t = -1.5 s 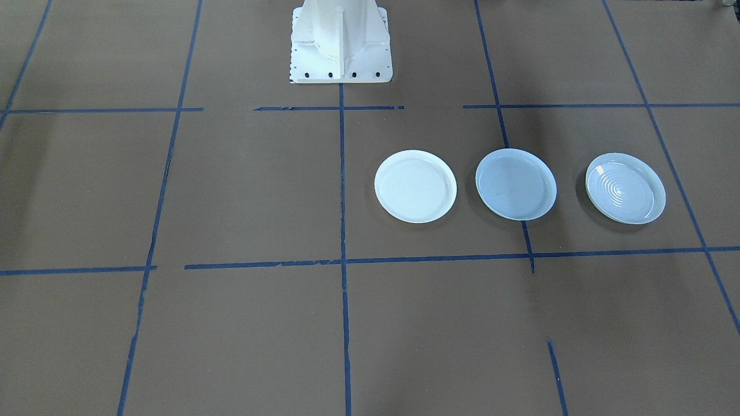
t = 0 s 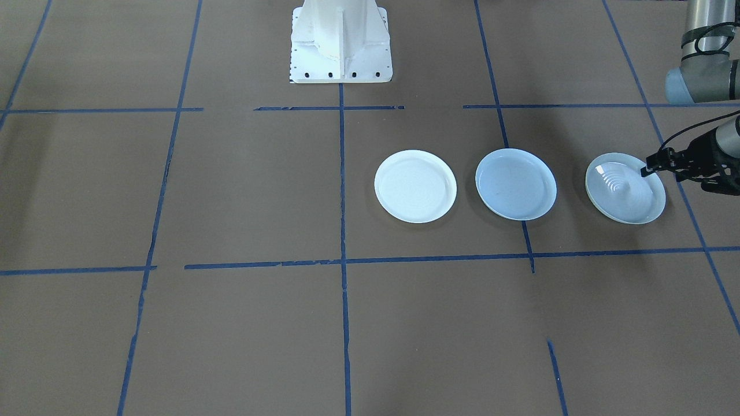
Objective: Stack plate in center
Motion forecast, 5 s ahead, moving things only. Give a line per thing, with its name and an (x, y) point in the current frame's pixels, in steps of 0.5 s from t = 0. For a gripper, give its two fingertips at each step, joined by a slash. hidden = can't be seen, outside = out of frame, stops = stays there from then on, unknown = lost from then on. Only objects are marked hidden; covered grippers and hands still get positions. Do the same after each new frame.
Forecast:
light blue plate: (626, 188) (617, 181) (610, 174) (616, 172) (585, 186) (547, 184) (520, 182) stops
black robot gripper: (642, 172)/(647, 162) (642, 174)/(646, 167) (643, 175)/(645, 172) (651, 170)/(654, 167) (622, 180)/(624, 175) (584, 174)/(587, 170) (546, 171)/(549, 166) (507, 173)/(510, 166) (468, 175)/(471, 165) (441, 175)/(444, 163) (439, 170)/(440, 158)

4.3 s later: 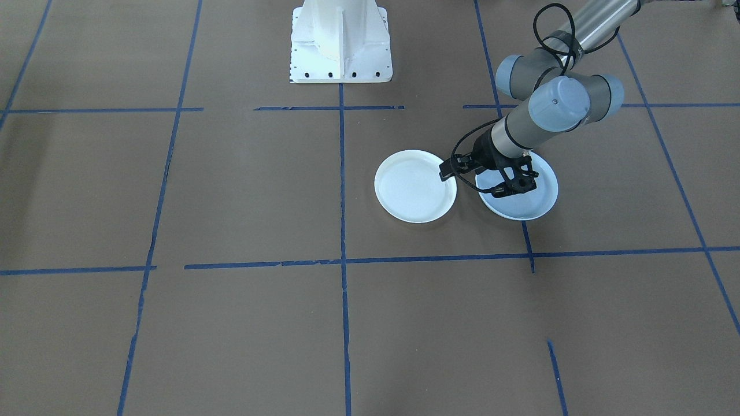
white plate: (415, 186) (415, 186) (414, 184) (412, 179) (409, 174) (459, 174) (502, 176) (523, 180) (518, 182) stops
black robot gripper: (442, 177)/(445, 165) (440, 172)/(442, 160) (439, 167)/(440, 155) (442, 164)/(443, 154) (445, 161)/(445, 153) (497, 167)/(499, 161) (541, 172)/(545, 169) (561, 177)/(563, 173) (557, 177)/(564, 167) (616, 184)/(623, 171) (684, 192)/(690, 176)

